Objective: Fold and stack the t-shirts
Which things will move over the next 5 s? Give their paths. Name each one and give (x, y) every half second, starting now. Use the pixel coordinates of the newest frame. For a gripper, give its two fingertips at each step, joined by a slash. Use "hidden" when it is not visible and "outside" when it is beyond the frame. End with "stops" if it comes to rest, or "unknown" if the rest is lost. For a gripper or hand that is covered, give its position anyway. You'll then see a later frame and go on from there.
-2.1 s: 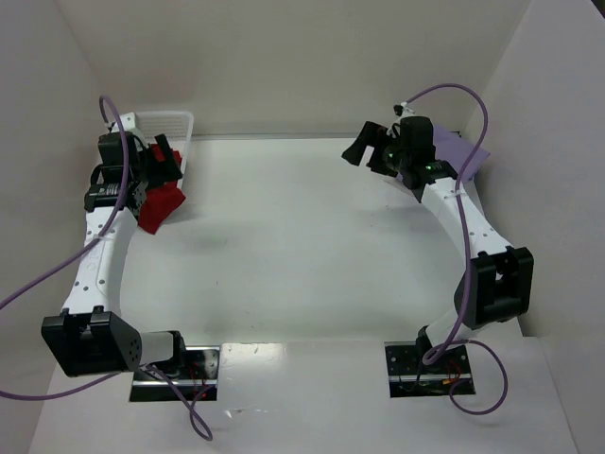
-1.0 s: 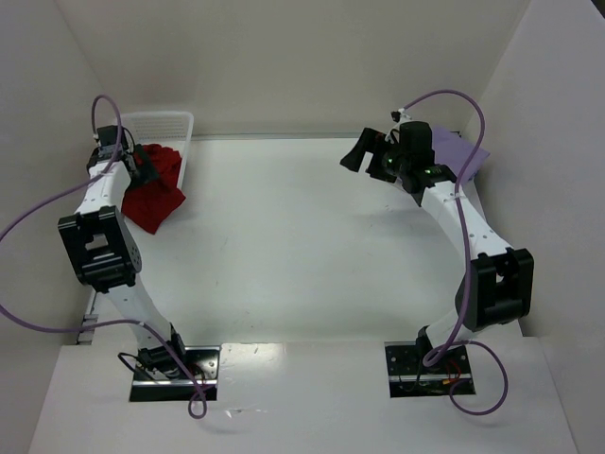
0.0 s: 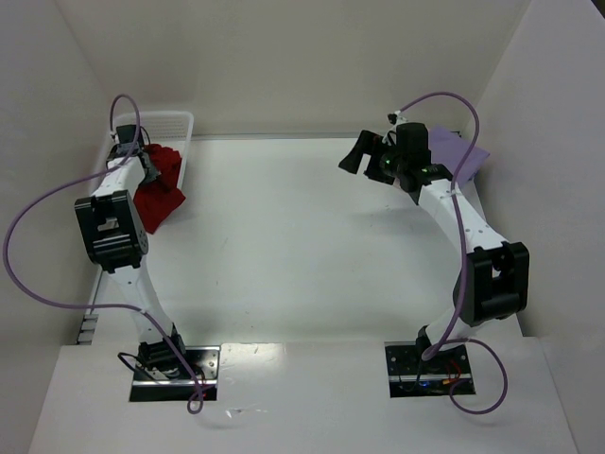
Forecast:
red t-shirt: (152, 185) (164, 171) (250, 180) (284, 231) (279, 223) (276, 220) (273, 219) (273, 217) (295, 207) (364, 181) (344, 175)
robot's left gripper: (147, 180)/(147, 180) (144, 104)/(144, 104) (244, 106)/(244, 106) (253, 156)/(253, 156) (264, 146)/(264, 146) (266, 148)/(266, 148) (250, 145)/(250, 145) (252, 144)/(252, 144) (222, 150)/(245, 141) (267, 180)/(290, 185) (317, 213)/(327, 222)
robot's right gripper: (341, 164)/(365, 172) (344, 156)/(368, 163) (351, 172)/(374, 178) (346, 181)/(367, 186) (288, 213)/(309, 213) (255, 187)/(281, 185) (238, 189)/(265, 189) (252, 182)/(252, 182) (283, 163)/(283, 163) (343, 115)/(343, 115) (326, 105)/(326, 105)

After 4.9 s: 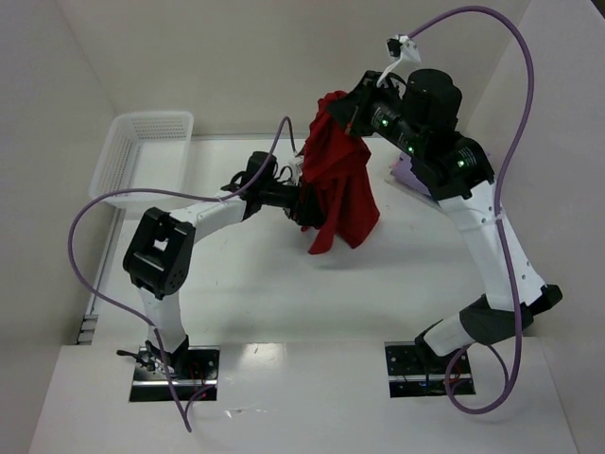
red t-shirt: (339, 178) (361, 164) (374, 183) (366, 179) (364, 178) (366, 180) (300, 130) (301, 147) (291, 173) (268, 187) (281, 203)
robot's left gripper: (318, 214)/(328, 223) (325, 214)/(325, 214) (283, 161)/(295, 169) (309, 233)/(320, 244) (324, 230)/(336, 238) (327, 226)/(327, 226) (172, 106)/(172, 106) (152, 115)/(152, 115) (144, 113)/(144, 113) (211, 52)/(211, 52) (282, 109)/(311, 119)
robot's right gripper: (327, 105)/(327, 105) (365, 90)/(365, 90) (375, 98)/(375, 98) (370, 98)/(370, 98) (364, 100)/(364, 100) (367, 100)/(367, 100) (397, 107)/(397, 107) (427, 89)/(427, 89) (409, 103)/(409, 103) (350, 211)/(350, 211) (347, 208)/(379, 210)

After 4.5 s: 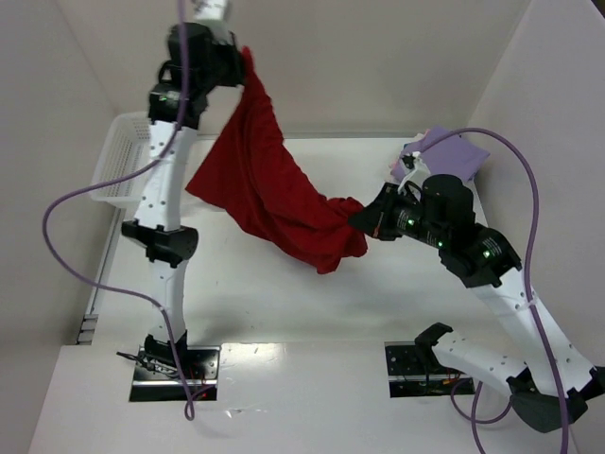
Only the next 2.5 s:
red t-shirt: (268, 187) (281, 203) (294, 219) (305, 233) stops
robot's left gripper: (248, 63)/(248, 63) (269, 106)/(299, 115) (215, 171)/(244, 171) (218, 171)/(242, 165) (228, 184)/(248, 177) (231, 183)/(246, 178)
robot's right gripper: (348, 219)/(349, 219) (348, 198)/(381, 200) (353, 175)/(385, 182) (353, 173)/(384, 180) stops

